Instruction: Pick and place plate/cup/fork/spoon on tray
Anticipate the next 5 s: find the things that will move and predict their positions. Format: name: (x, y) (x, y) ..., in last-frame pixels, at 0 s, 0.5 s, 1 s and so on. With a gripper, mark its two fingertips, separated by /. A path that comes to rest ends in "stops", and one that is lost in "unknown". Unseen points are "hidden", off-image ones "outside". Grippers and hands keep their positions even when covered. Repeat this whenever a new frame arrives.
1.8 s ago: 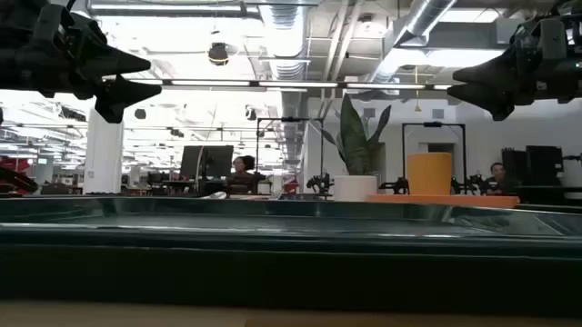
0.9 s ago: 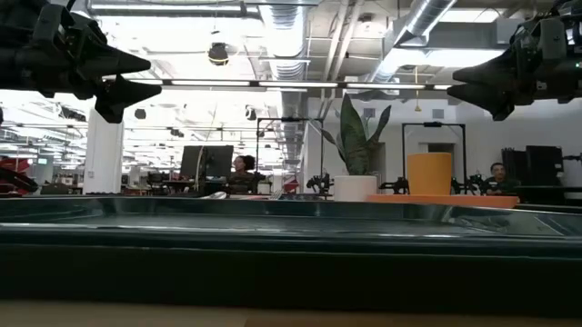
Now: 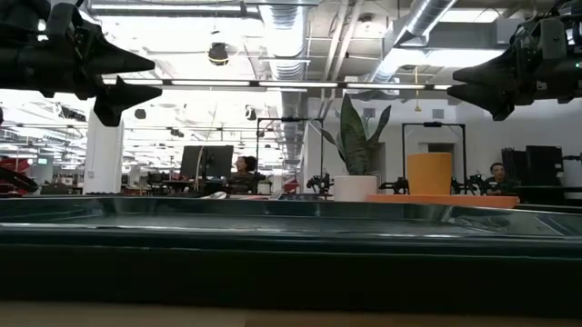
robot's left gripper: (161, 92)/(154, 69) (159, 100)/(162, 73) (157, 105)/(161, 75) (159, 75)/(157, 43) (160, 63)/(154, 29) (160, 56)/(152, 20) (158, 12)/outside (231, 11)/outside (283, 63)/(293, 30) (288, 61)/(298, 28) (288, 63)/(298, 31)
robot's right gripper: (453, 81)/(448, 96) (453, 81)/(448, 96) (454, 62)/(448, 81) (463, 24)/(454, 53) (475, 7)/(465, 39) (445, 8)/(450, 34) (432, 22)/(447, 40) (439, 100)/(464, 107) (441, 139)/(466, 140) (440, 160)/(463, 159) (433, 162)/(449, 163)

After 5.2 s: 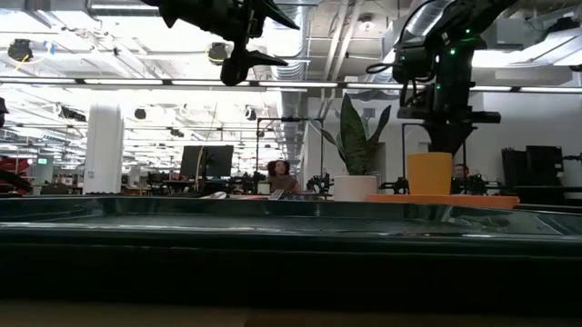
yellow cup: (429, 176) (428, 176) (408, 140) (388, 104) (380, 168) (366, 174) (366, 174) (366, 174) (366, 174) (362, 173) (350, 171)
robot's left gripper: (288, 63)/(298, 31) (288, 60)/(297, 26) (278, 20)/outside (267, 21)/outside (261, 40)/(268, 4) (257, 50)/(266, 17) (288, 94)/(300, 63) (321, 129)/(335, 103) (323, 133)/(339, 113) (329, 155)/(346, 136) (324, 164)/(335, 153)
robot's right gripper: (439, 163)/(447, 163) (442, 159)/(442, 159) (403, 96)/(403, 96) (403, 88)/(403, 88) (389, 137)/(389, 137) (374, 124)/(383, 130) (396, 64)/(411, 78) (409, 64)/(424, 75) (410, 70)/(424, 80) stops

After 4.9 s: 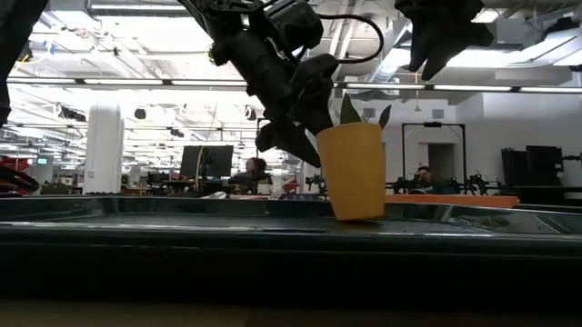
yellow cup: (353, 172) (322, 162) (217, 123) (153, 158) (147, 167) (141, 170) stops
robot's left gripper: (322, 165)/(337, 152) (312, 129)/(313, 129) (211, 96)/(211, 96) (138, 140)/(138, 140) (138, 150)/(138, 150) (141, 139)/(141, 139) (136, 141)/(136, 141) (143, 140)/(148, 135) (151, 139)/(162, 127) (159, 135)/(173, 120) (190, 123)/(205, 102)
robot's right gripper: (412, 71)/(425, 80) (412, 71)/(426, 80) (410, 72)/(423, 80) (407, 73)/(420, 81) (404, 72)/(418, 80) (404, 73)/(417, 81) (403, 76)/(416, 83) (415, 94)/(434, 99) (479, 176)/(510, 173) (488, 183)/(524, 184) (499, 192)/(536, 196)

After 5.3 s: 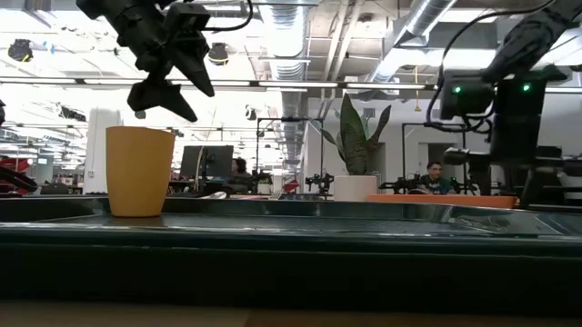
orange plate: (442, 202) (428, 198) (418, 175) (388, 117) (346, 68) (315, 51) (307, 60) (255, 5) hidden (80, 38) (78, 102)
robot's left gripper: (198, 119)/(213, 97) (204, 116)/(219, 95) (225, 101)/(239, 76) (241, 87)/(254, 59) (249, 76)/(260, 46) (245, 82)/(257, 53) (249, 76)/(250, 74) (224, 43)/(224, 43) outside outside outside
robot's right gripper: (490, 210)/(523, 216) (501, 208)/(503, 209) (477, 170)/(477, 170) (449, 113)/(449, 113) (414, 85)/(414, 85) (383, 64)/(383, 64) (375, 61)/(379, 65) (386, 26)/(401, 43) (406, 16)/(421, 36) (406, 24)/(421, 41) (405, 26)/(421, 43)

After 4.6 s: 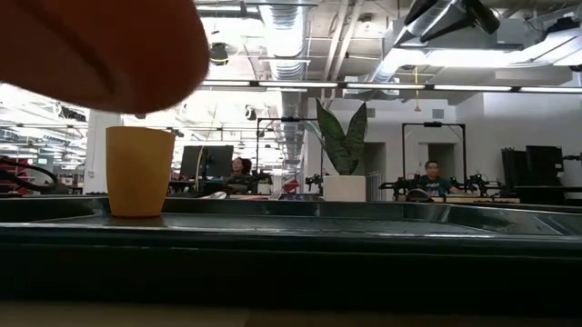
orange plate: (80, 38) (77, 118) (80, 178) (82, 187) (91, 193) (100, 199) stops
robot's left gripper: outside outside outside outside/(5, 163) outside/(0, 162) outside/(31, 85) (80, 78)/(114, 60) (175, 108)/(199, 96) (200, 171)/(222, 168) (200, 201)/(220, 200) (205, 202)/(211, 201)
robot's right gripper: (405, 25)/(421, 42) (405, 26)/(421, 43) (404, 25)/(421, 42) (403, 23)/(419, 41) (401, 27)/(417, 44) (370, 54)/(389, 69) (348, 93)/(368, 106) (349, 106)/(369, 118) (355, 108)/(376, 120) stops

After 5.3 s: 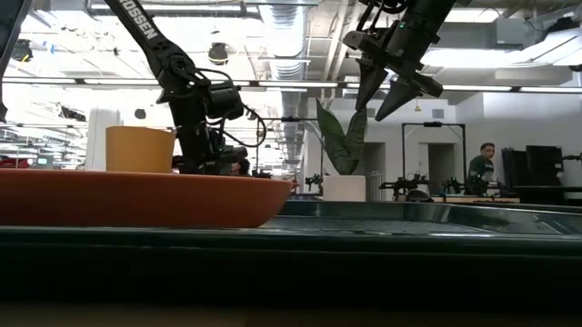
spoon with orange handle: hidden hidden hidden hidden hidden hidden (225, 178) (236, 158) (260, 109) (273, 56) (277, 7)
robot's left gripper: (210, 201)/(213, 201) (222, 189)/(223, 189) (219, 189)/(221, 189) (209, 201)/(230, 199) (212, 210)/(225, 209) (219, 211)/(224, 210) (226, 187)/(231, 186) (232, 166)/(237, 163) (257, 119)/(262, 115) (286, 47)/(292, 40) outside
robot's right gripper: (357, 109)/(377, 120) (360, 110)/(380, 120) (369, 114)/(388, 123) (369, 115)/(389, 123) (371, 116)/(390, 124) (371, 116)/(390, 124) (372, 116)/(391, 124) (379, 110)/(397, 119) (387, 71)/(404, 86) (392, 73)/(408, 87) (408, 81)/(424, 93)

